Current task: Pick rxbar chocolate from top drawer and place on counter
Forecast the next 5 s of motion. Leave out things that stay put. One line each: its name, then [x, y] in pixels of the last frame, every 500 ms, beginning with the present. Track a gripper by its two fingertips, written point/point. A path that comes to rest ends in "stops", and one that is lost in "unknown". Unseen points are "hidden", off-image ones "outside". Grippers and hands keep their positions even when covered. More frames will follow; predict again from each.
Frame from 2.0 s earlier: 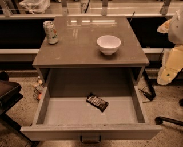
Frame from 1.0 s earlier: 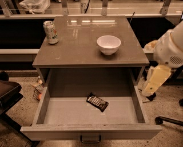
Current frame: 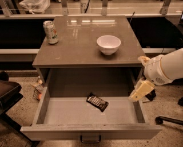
black rxbar chocolate bar: [97, 102] [97, 102] [97, 102] [97, 102] [97, 102] [97, 102] [97, 102] [97, 102] [97, 102] [94, 105] [94, 104]
robot gripper with yellow fingers: [131, 99]/[138, 59] [124, 104]/[134, 67] [118, 109]/[130, 75] [111, 112]/[125, 81] [106, 113]/[120, 83] [100, 114]/[115, 85] [95, 115]/[108, 86] [94, 114]/[104, 91] [94, 112]/[100, 95] [94, 110]/[96, 100] [93, 108]/[96, 99]

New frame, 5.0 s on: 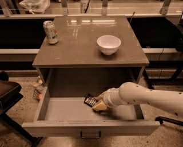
black rxbar chocolate bar: [94, 104] [97, 96] [100, 88] [101, 78] [97, 64] [94, 58] [89, 43] [84, 28] [78, 19] [78, 22] [80, 27]
robot gripper with yellow fingers: [93, 108]/[96, 99] [97, 101]/[99, 91] [100, 94]/[103, 83] [101, 84]/[104, 72] [97, 69]/[101, 57] [93, 62]/[97, 52] [86, 46]/[90, 39] [80, 30]/[83, 24] [75, 20]/[78, 15] [75, 23]/[78, 18] [76, 28]/[80, 23]

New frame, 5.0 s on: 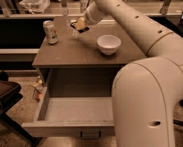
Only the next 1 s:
black rxbar chocolate bar: [80, 27] [83, 33] [82, 33]
robot gripper with yellow fingers: [76, 28]/[80, 23] [79, 34]/[82, 30] [78, 34]/[82, 30]

